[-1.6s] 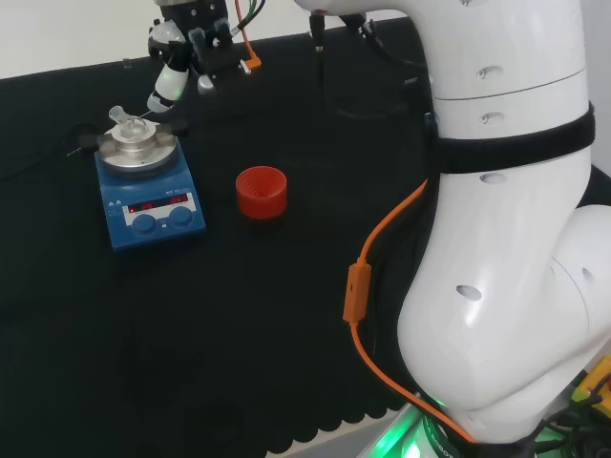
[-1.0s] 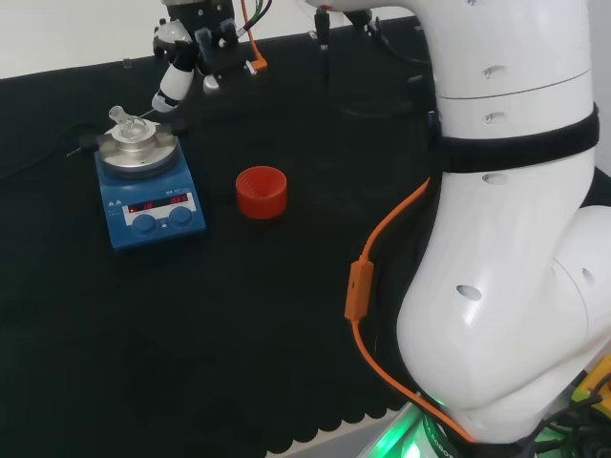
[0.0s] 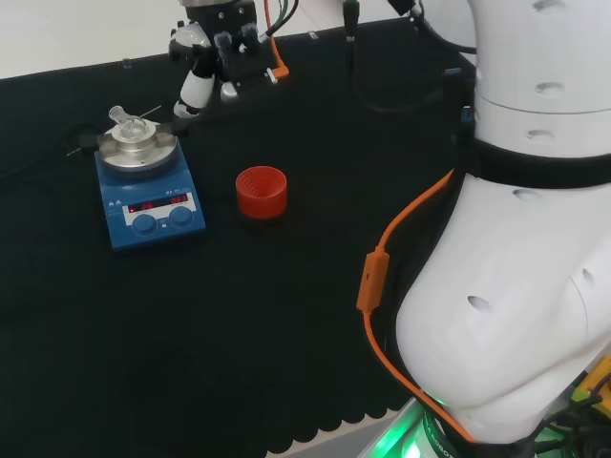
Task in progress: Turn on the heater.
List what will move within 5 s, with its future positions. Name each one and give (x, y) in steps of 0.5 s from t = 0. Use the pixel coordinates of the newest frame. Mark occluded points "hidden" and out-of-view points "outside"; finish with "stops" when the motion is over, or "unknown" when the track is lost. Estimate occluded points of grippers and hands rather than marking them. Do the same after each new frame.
robot's hand: (191, 95) (204, 103) (217, 114) (220, 118) (230, 118) (244, 120) (251, 140) (250, 154) (261, 161) (250, 176) (237, 171)

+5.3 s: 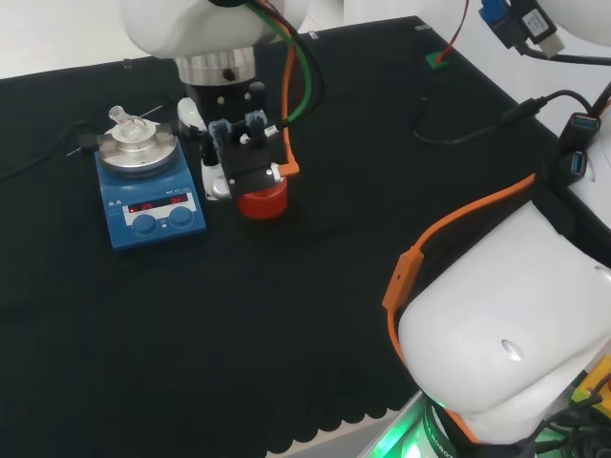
robot's hand: (221, 172) (199, 177) (183, 189) (170, 189) (158, 189) (152, 181) (152, 170) (161, 157) (160, 165) (170, 177) (186, 182)

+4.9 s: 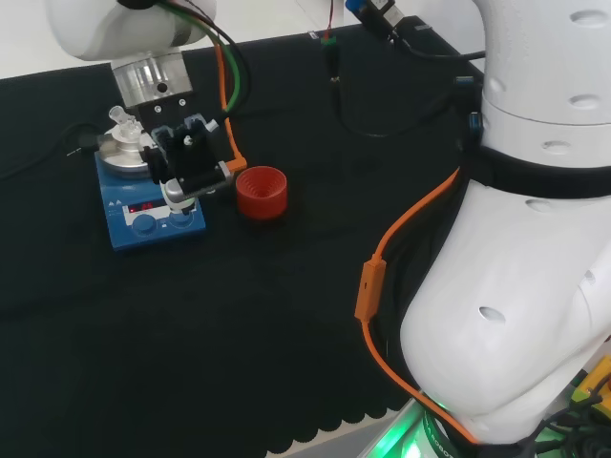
robot's hand: (185, 183) (182, 187) (174, 191) (170, 200) (167, 201) (167, 202) (165, 205) (169, 209) (173, 214) (172, 218) (170, 225)

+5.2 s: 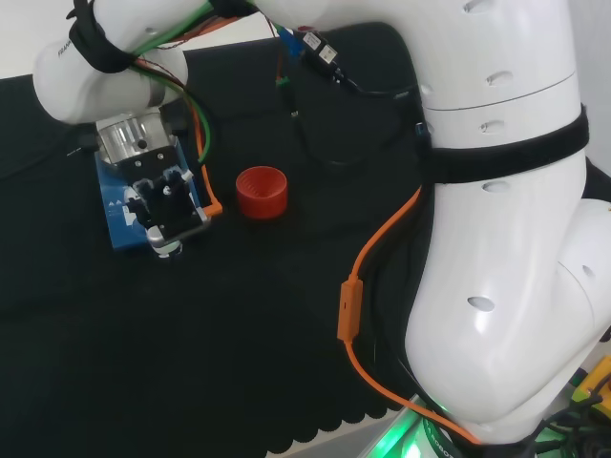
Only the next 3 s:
robot's hand: (171, 228) (177, 233) (174, 228) (170, 221) (172, 227) (174, 228) (176, 202)

